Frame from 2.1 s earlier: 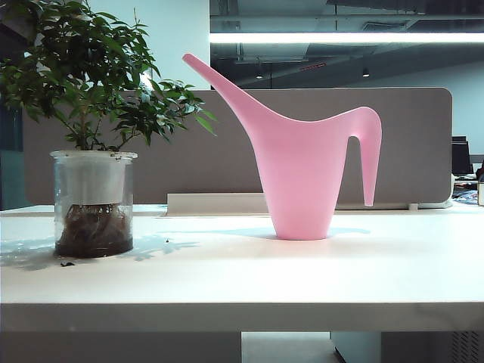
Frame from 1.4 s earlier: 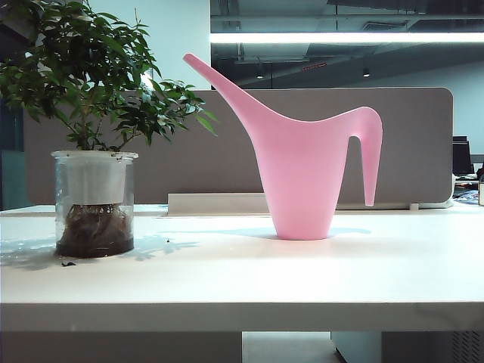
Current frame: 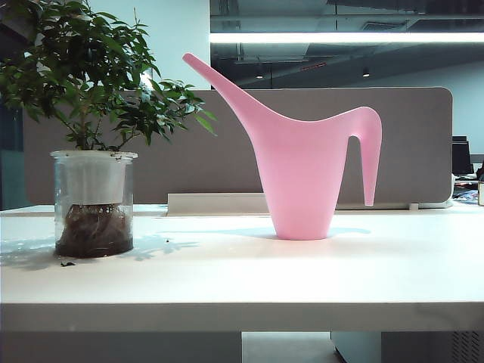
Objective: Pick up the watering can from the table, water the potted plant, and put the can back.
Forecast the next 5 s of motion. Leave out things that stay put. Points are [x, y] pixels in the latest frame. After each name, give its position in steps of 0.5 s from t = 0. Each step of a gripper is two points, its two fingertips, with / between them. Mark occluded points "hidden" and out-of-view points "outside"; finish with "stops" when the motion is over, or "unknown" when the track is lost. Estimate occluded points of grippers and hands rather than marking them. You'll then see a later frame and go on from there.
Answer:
pink watering can: [298, 154] [298, 154] [298, 154] [298, 154] [298, 154] [298, 154] [298, 148] [286, 73] [271, 36] [275, 38] [288, 71]
robot's right gripper: outside outside outside outside [394, 148]/[410, 146] [354, 151]/[378, 150] [355, 138]/[366, 137] outside outside outside [354, 80]/[366, 77]

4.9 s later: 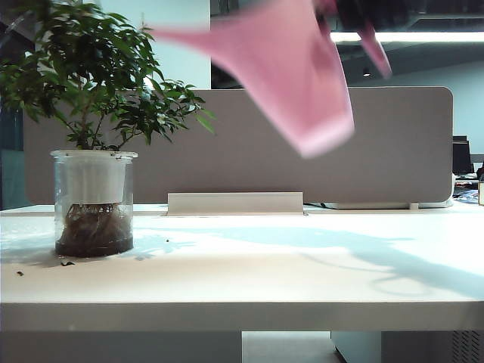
pink watering can: [283, 60] [310, 123] [318, 148] [318, 153] stops
robot's right gripper: [346, 49]/[358, 45] [380, 119]/[392, 118] [377, 141]/[390, 140] [381, 156]/[394, 155] [373, 177]/[407, 174] [457, 121]/[460, 121] [482, 111]/[482, 110] outside outside outside outside

